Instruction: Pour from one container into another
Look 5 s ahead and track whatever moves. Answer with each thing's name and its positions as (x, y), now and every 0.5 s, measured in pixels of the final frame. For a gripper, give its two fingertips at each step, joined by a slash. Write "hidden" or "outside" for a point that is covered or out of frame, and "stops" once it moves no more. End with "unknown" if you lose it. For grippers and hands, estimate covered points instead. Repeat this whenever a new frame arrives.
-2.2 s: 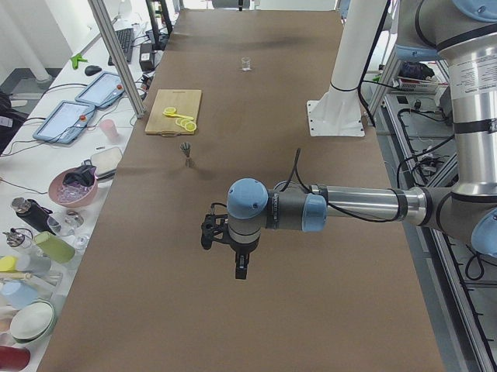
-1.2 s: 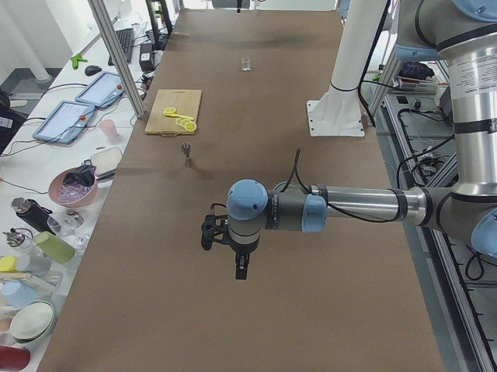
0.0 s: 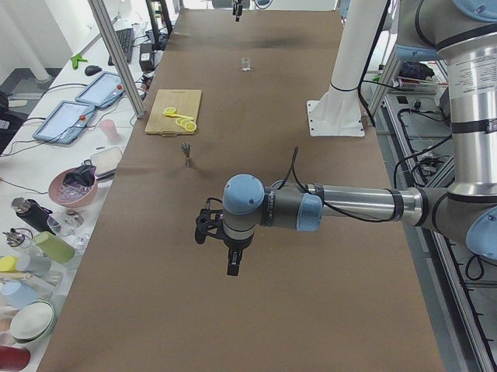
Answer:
robot's left gripper: (233, 269)/(237, 241) (220, 266)/(228, 238) (204, 254)/(211, 226) (187, 218)/(194, 194) (187, 186)/(194, 168) (181, 168)/(187, 152) (183, 155)/(187, 140) (182, 155)/(185, 140) (187, 154)/(190, 138) (186, 159)/(188, 144) (186, 162)/(188, 147)
robot's right gripper: (236, 21)/(233, 15) (239, 26)/(234, 20) (240, 30)/(234, 24) (240, 28)/(230, 21) (237, 28)/(227, 23) (240, 34)/(230, 30) (240, 37)/(230, 33) (243, 45)/(232, 42) (247, 51)/(235, 49) (250, 56)/(237, 54) (251, 57)/(238, 57)

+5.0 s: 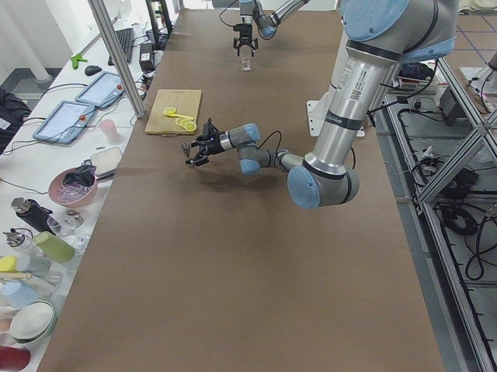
steel jigger: (186, 154) (186, 154) (186, 154) (186, 154) (186, 154) (186, 154) (186, 154) (187, 154) (187, 152) (188, 143) (193, 131)
robot's left gripper: (186, 162)/(188, 147) (185, 161)/(187, 148) (187, 161)/(188, 148) (187, 162)/(188, 149) (186, 163)/(187, 150) (185, 161)/(186, 152) (185, 161)/(186, 152) (185, 160)/(186, 153) (185, 158)/(185, 154) (186, 148)/(187, 144) (192, 134)/(193, 131)

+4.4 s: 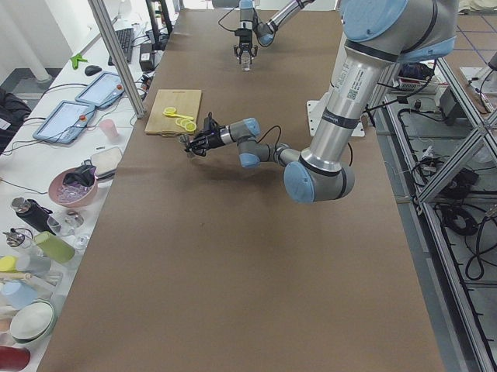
steel jigger: (187, 146) (192, 133) (198, 121) (212, 111) (220, 105) hidden hidden hidden hidden hidden hidden
small clear glass cup: (246, 64) (246, 64) (246, 63) (243, 60) (238, 55) (232, 48) (225, 42) (222, 44) (219, 46) (222, 48) (228, 50)
robot's left gripper: (185, 150)/(186, 147) (191, 136)/(192, 133) (197, 124)/(200, 122) (210, 112)/(213, 111) (223, 106)/(226, 105) (238, 106)/(242, 105) (237, 100)/(241, 100) (234, 93)/(238, 93) (232, 87)/(235, 87) stops
robot's right gripper: (250, 65)/(239, 64) (249, 65)/(239, 65) (248, 65)/(240, 65) (246, 62)/(238, 62) (238, 57)/(230, 57) (232, 51)/(225, 51) (228, 44)/(221, 44) (224, 44)/(216, 44) (221, 48)/(213, 47) (227, 56)/(218, 55) (233, 58)/(224, 57)

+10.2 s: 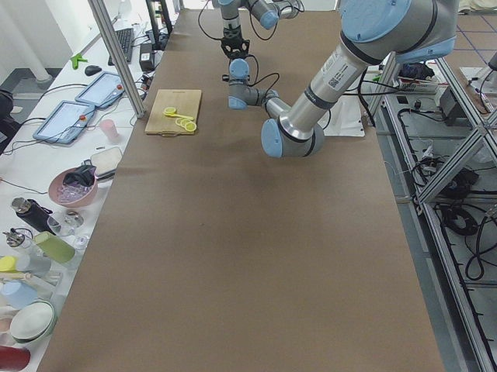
steel jigger: hidden hidden hidden hidden hidden hidden hidden hidden (224, 93) (222, 108) (219, 124)
robot's left gripper: (234, 81)/(237, 81) (234, 81)/(238, 81) (235, 81)/(238, 81) (235, 81)/(239, 81) (236, 81)/(239, 81) (237, 80)/(240, 80) (237, 79)/(241, 79) (230, 84)/(234, 83) (220, 92)/(223, 91) (209, 105)/(213, 103) (212, 126)/(215, 123)
robot's right gripper: (242, 62)/(233, 63) (242, 62)/(233, 63) (242, 61)/(233, 62) (242, 60)/(234, 61) (244, 55)/(235, 56) (239, 51)/(230, 51) (238, 49)/(230, 48) (236, 44)/(228, 41) (232, 44)/(226, 41) stops

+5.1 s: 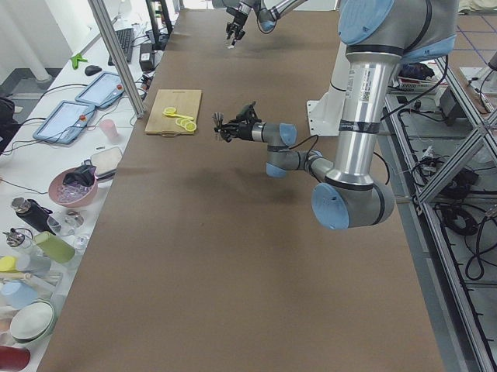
steel jigger: (218, 126) (230, 144) (235, 155) (241, 166) (243, 172) (243, 176) (244, 180) (244, 182) (245, 185) stops
small clear glass cup: (231, 42) (230, 47) (231, 51) (232, 54) stops
robot's left gripper: (215, 129)/(217, 127) (226, 148)/(228, 145) (233, 158)/(234, 155) (237, 170)/(238, 166) (239, 177)/(240, 173) (240, 180)/(240, 176) (240, 183)/(241, 179) (241, 185)/(242, 181) (241, 188)/(242, 184) stops
robot's right gripper: (231, 45)/(226, 42) (229, 50)/(224, 47) (229, 55)/(224, 52) (231, 58)/(226, 54) (232, 58)/(228, 55) (233, 58)/(228, 55) (235, 59)/(228, 55) (238, 55)/(229, 50) (244, 40)/(236, 34) (253, 27)/(247, 22) (253, 20)/(251, 16)

